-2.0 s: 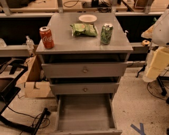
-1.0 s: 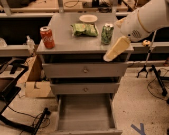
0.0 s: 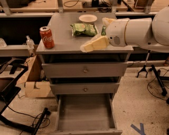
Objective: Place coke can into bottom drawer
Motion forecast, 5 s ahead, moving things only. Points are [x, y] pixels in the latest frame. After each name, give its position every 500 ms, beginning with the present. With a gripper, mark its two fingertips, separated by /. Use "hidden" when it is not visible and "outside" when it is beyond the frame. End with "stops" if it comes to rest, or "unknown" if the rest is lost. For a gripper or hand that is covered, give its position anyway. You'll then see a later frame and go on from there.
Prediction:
red coke can: [47, 38] [47, 38] [47, 38] [47, 38] [47, 38] [46, 38] [44, 37] [41, 38] [41, 37] [45, 44] [54, 65]
robot gripper with yellow fingers: [82, 49]/[103, 20] [73, 47]/[93, 20] [65, 45]/[83, 20] [52, 43]/[69, 20] [43, 43]/[60, 24] [37, 42]/[50, 30] [36, 40]/[42, 32] [34, 38]/[39, 32] [33, 38]/[38, 32] [36, 46]/[42, 38] [45, 68]/[50, 59]

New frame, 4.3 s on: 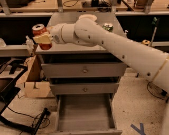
red coke can: [42, 37] [51, 58] [59, 71] [66, 79] [68, 84] [67, 90] [71, 97] [72, 101] [71, 103] [68, 109] [70, 112]
robot gripper with yellow fingers: [34, 39]/[39, 31] [42, 61]/[47, 52] [51, 73]/[56, 64] [59, 81]/[64, 73] [61, 87]/[65, 78] [62, 92]/[65, 84] [67, 100]/[69, 91] [68, 104]/[70, 96] [67, 106]/[69, 98] [65, 112]/[66, 104] [67, 115]/[68, 107]

